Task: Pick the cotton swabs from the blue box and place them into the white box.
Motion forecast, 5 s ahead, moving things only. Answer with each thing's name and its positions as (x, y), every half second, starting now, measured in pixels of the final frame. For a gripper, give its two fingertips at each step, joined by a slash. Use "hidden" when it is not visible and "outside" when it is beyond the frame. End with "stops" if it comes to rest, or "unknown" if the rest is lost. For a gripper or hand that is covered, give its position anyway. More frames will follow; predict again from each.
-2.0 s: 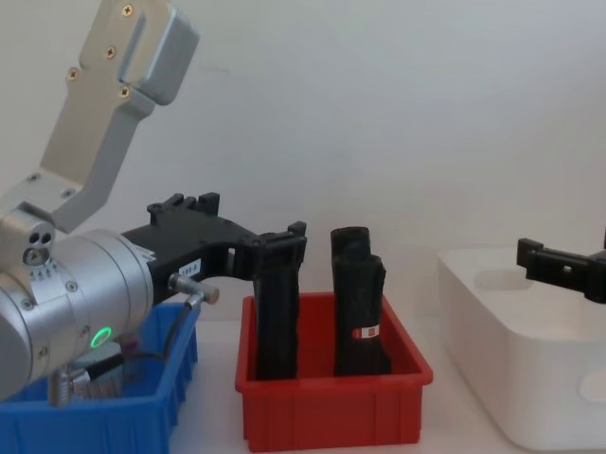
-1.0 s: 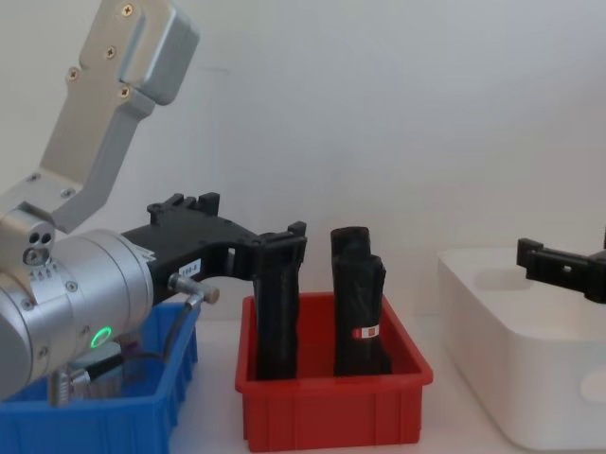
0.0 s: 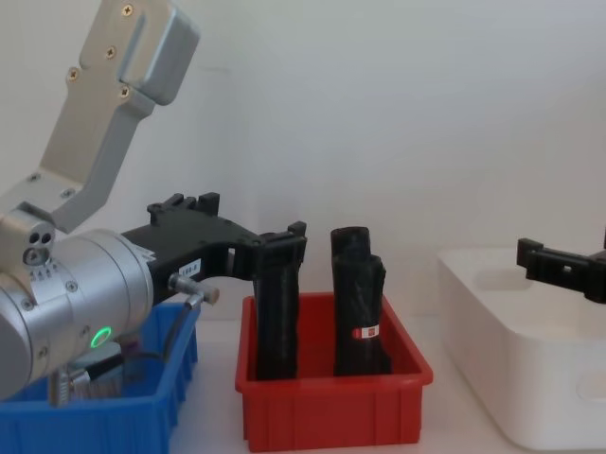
clear swab jar with light blue lid: (95, 379) (95, 379) (95, 379) (95, 379) (95, 379) (95, 379) (95, 379) (95, 379) (95, 377) (96, 363) (127, 314)
left gripper: (211, 203)/(298, 236) (208, 205)/(295, 237) (187, 220)/(271, 249) (141, 254)/(222, 280) (98, 287)/(177, 312) (73, 313)/(150, 338) (63, 329)/(135, 352) (65, 339)/(129, 358) (67, 344)/(124, 359) (69, 327)/(123, 343) (104, 267)/(155, 286)

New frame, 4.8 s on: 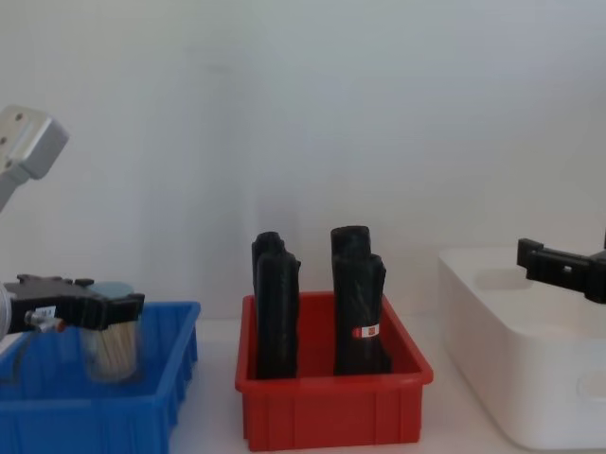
clear swab jar with light blue lid: (111, 332) (150, 286) (199, 252) (262, 240) (313, 235) (326, 233) (330, 232) (330, 232) (330, 232) (330, 232) (332, 227)
left gripper: (87, 288)/(138, 305) (130, 237)/(180, 257) (181, 198)/(230, 221) (247, 183)/(294, 205) (298, 174)/(346, 196) (312, 171)/(359, 193) (315, 170)/(363, 192) (317, 169)/(364, 192) (317, 169)/(365, 192) (317, 169)/(365, 192) (312, 168)/(368, 193)
right gripper: (525, 253)/(604, 238) (525, 253)/(604, 238) (525, 253)/(604, 238) (525, 253)/(604, 238) (522, 253)/(604, 239) (473, 270)/(556, 245) (391, 299)/(472, 256) (331, 310)/(403, 256) (304, 295)/(377, 240) (293, 274)/(369, 231) (296, 262)/(366, 229)

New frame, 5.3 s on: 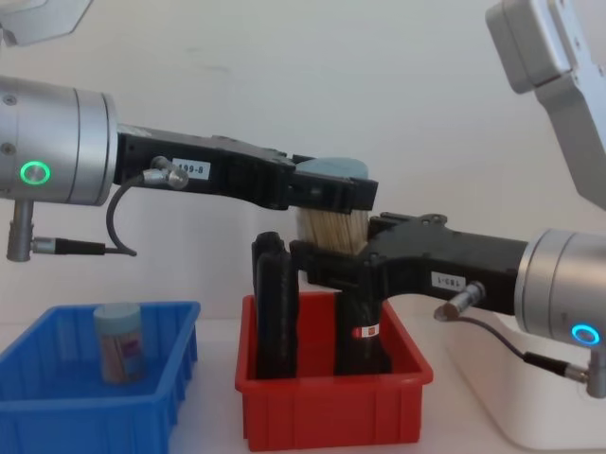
clear swab jar with light blue lid: (332, 224) (359, 218) (461, 212) (562, 213) (600, 255) hidden hidden hidden hidden hidden hidden
left gripper: (310, 167)/(370, 194) (307, 166)/(372, 196) (307, 166)/(372, 196) (307, 166)/(372, 196) (307, 166)/(372, 196) (307, 166)/(372, 196) (307, 166)/(372, 196) (296, 174)/(365, 204) (274, 185)/(348, 220) (247, 195)/(328, 232) (231, 199)/(314, 234)
right gripper: (298, 255)/(365, 228) (326, 247)/(391, 222) (426, 236)/(494, 219) (524, 234)/(592, 223) (567, 271)/(604, 262) (554, 294)/(604, 286) (558, 272)/(604, 262) (556, 268)/(604, 256) (548, 267)/(604, 254) (536, 262)/(604, 249) (531, 258)/(604, 244)

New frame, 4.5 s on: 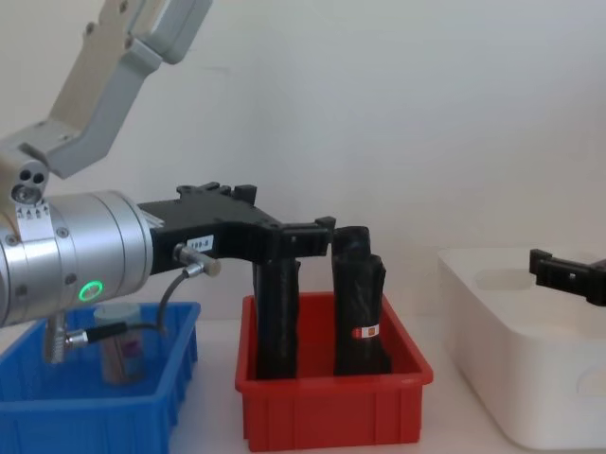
black bag roll with red label: (360, 324) (360, 324) (360, 324) (360, 324) (360, 324) (360, 324) (359, 322) (357, 317) (355, 312) (365, 264) (403, 200)
left gripper: (247, 195)/(328, 232) (231, 199)/(314, 234) (214, 203)/(301, 236) stops
right gripper: (536, 262)/(604, 249) (531, 258)/(604, 244) (526, 253)/(604, 239) (499, 261)/(578, 244) (467, 272)/(543, 251) (402, 289)/(470, 265) (362, 293)/(423, 269) (346, 287)/(399, 266) (330, 281)/(376, 263) (339, 225)/(386, 214) (381, 157)/(431, 149)

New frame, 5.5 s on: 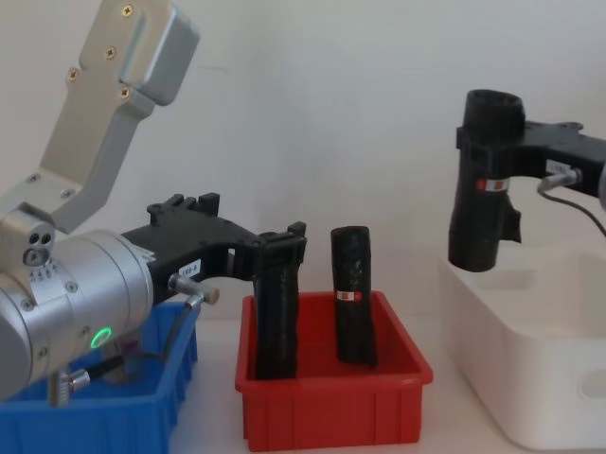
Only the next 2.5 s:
black bag roll with red label: (485, 181) (541, 246) (568, 347) (574, 387) stops
right gripper: (461, 138)/(513, 129) (506, 167)/(559, 156) (511, 191)/(571, 176) (510, 199)/(581, 180) stops

